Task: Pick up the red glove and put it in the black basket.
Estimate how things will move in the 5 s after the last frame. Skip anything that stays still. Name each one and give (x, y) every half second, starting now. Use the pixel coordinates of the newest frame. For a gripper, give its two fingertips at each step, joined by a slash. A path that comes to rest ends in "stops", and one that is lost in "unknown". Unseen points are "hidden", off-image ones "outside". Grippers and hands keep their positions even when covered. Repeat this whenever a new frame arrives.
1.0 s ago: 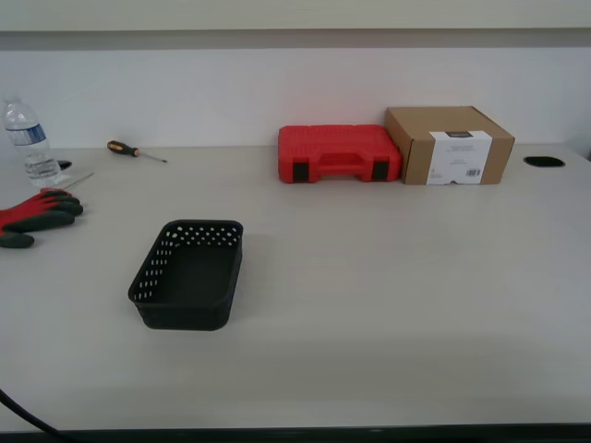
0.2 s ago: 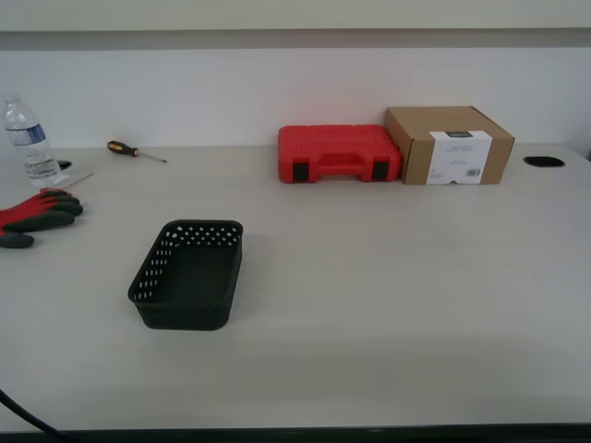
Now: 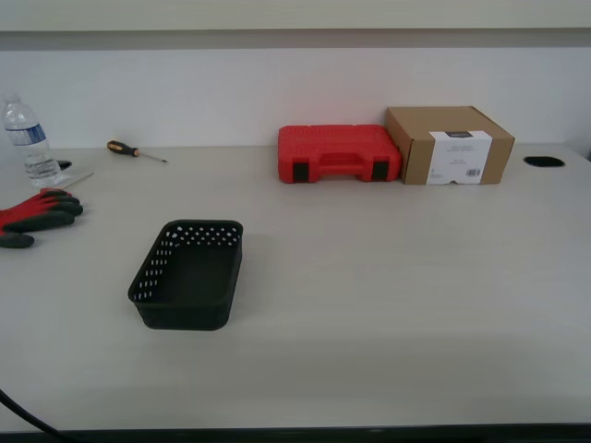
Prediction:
black robot gripper: outside outside (0, 120)/(25, 116) (0, 144)/(16, 141) (0, 165)/(6, 163) (0, 197)/(0, 195) outside (0, 240)/(0, 225) (0, 233)/(0, 222) (0, 221)/(0, 214) (0, 216)/(2, 211)

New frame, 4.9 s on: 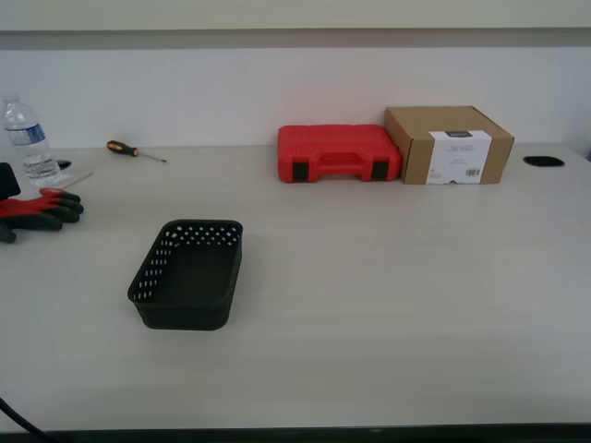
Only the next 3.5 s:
red and black work glove: (25, 212) (34, 211) (50, 204) (51, 182) (112, 162) (170, 185) (172, 232) (170, 242)
black robot gripper: (0, 215)/(0, 209) (5, 219)/(10, 214) (21, 208)/(26, 202) (30, 158)/(34, 153) (95, 130)/(100, 126) (157, 146)/(163, 142) (142, 160)/(189, 152) (142, 124)/(181, 119)

